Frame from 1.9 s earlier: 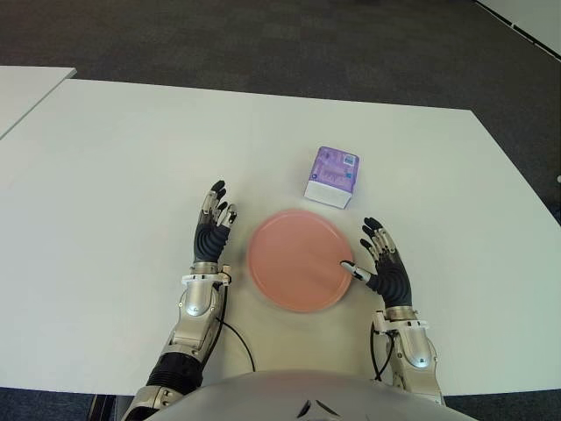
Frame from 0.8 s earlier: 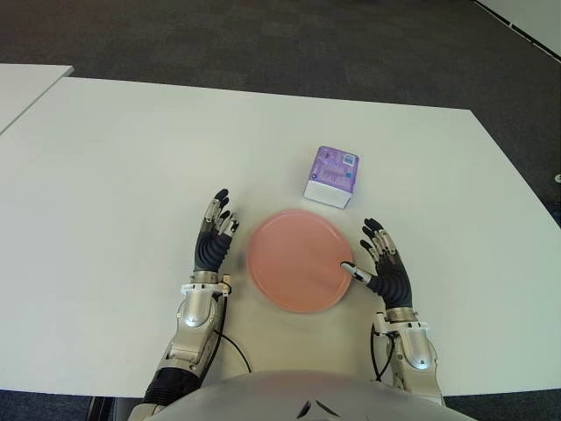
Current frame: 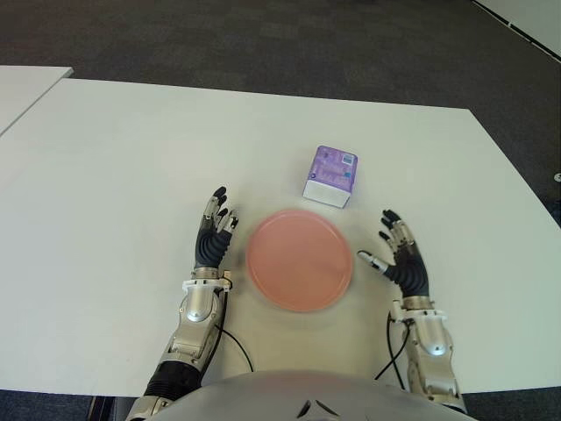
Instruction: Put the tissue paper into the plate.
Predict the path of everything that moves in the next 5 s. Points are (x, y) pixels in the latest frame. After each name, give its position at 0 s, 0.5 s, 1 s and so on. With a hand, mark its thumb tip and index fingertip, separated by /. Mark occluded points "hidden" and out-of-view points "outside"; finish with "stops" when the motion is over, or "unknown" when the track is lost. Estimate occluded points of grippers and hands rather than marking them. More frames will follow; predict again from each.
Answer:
left robot hand: (235, 211)/(224, 188) (241, 211)/(230, 187) (245, 211)/(235, 186) (243, 209)/(234, 185) (241, 207)/(232, 184) (239, 205)/(230, 182) (239, 203)/(230, 180) (239, 201)/(230, 178) stops
right robot hand: (359, 253)/(387, 210) (400, 179)/(450, 108) (426, 115)/(492, 22) (392, 87)/(450, 7) (356, 104)/(389, 34) (335, 134)/(350, 81) (333, 147)/(344, 105) (335, 155)/(345, 118) (329, 161)/(337, 124) (321, 167)/(328, 129) (313, 172)/(317, 133)

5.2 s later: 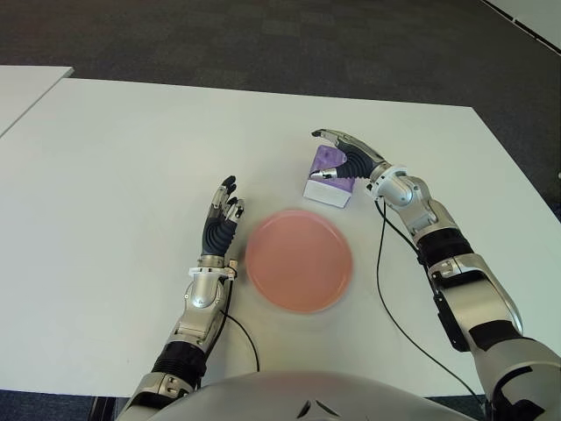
right robot hand: (310, 175)/(313, 134) (303, 183)/(301, 134) (305, 189)/(301, 141) (313, 191)/(311, 147) (315, 189)/(318, 150) stops

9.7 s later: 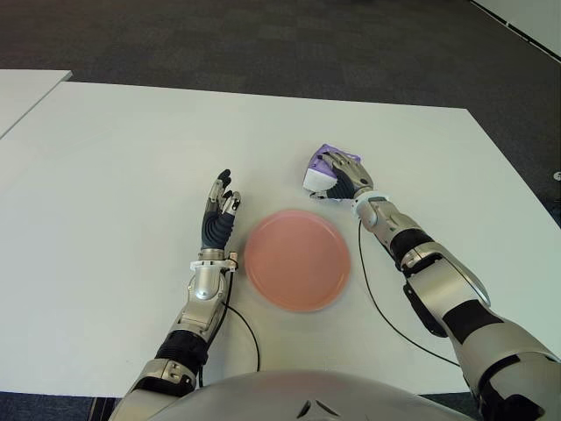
purple tissue pack: (332, 173) (333, 176) (333, 182) (333, 183) (333, 185) (334, 186) (335, 186) (335, 186) (334, 180) (326, 169) (309, 164)
right robot hand: (310, 196)/(317, 157) (310, 193)/(319, 163) (308, 198)/(320, 168) (308, 200)/(320, 170) (309, 202)/(320, 172) (309, 202)/(321, 172) (309, 202)/(322, 172) (310, 200)/(324, 170) (310, 191)/(326, 162) (306, 171)/(324, 141) (299, 144)/(322, 106)

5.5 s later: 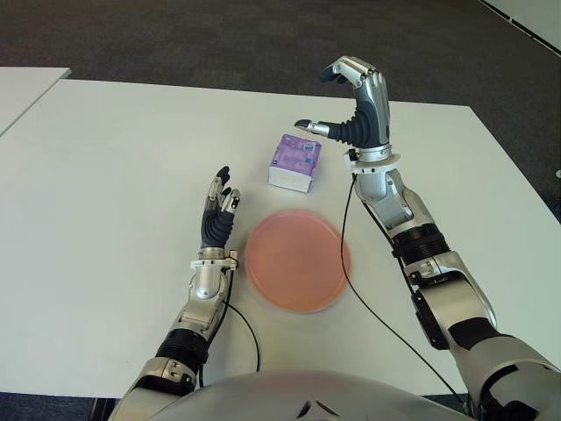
purple tissue pack: (295, 163) (295, 163) (295, 163) (295, 163) (293, 158) (292, 153) (293, 153) (295, 153) (314, 154) (332, 159) (336, 160)
right robot hand: (295, 125)/(321, 78) (290, 139)/(310, 94) (288, 158)/(301, 117) (286, 183)/(289, 137) (285, 197)/(283, 150) (284, 197)/(282, 153) (285, 196)/(283, 153) (288, 196)/(286, 153) (309, 198)/(306, 154) (336, 206)/(329, 161) (352, 223)/(339, 175)

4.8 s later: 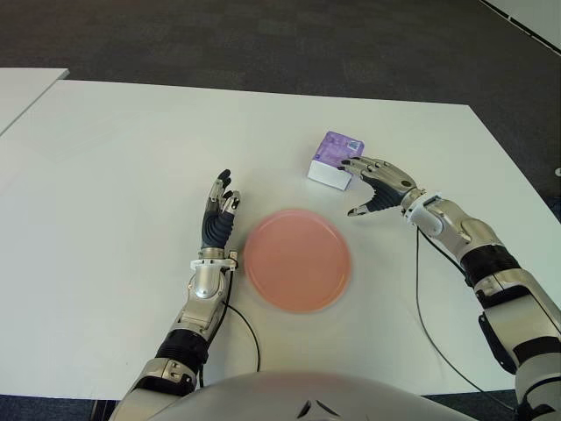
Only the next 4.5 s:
right robot hand: (348, 214)/(338, 168) (361, 240)/(339, 190) (369, 265)/(340, 212) (381, 275)/(347, 221) (373, 253)/(343, 196) (343, 185)/(333, 118) (319, 160)/(313, 93) (305, 160)/(302, 99) (309, 174)/(309, 121) (321, 186)/(325, 139)

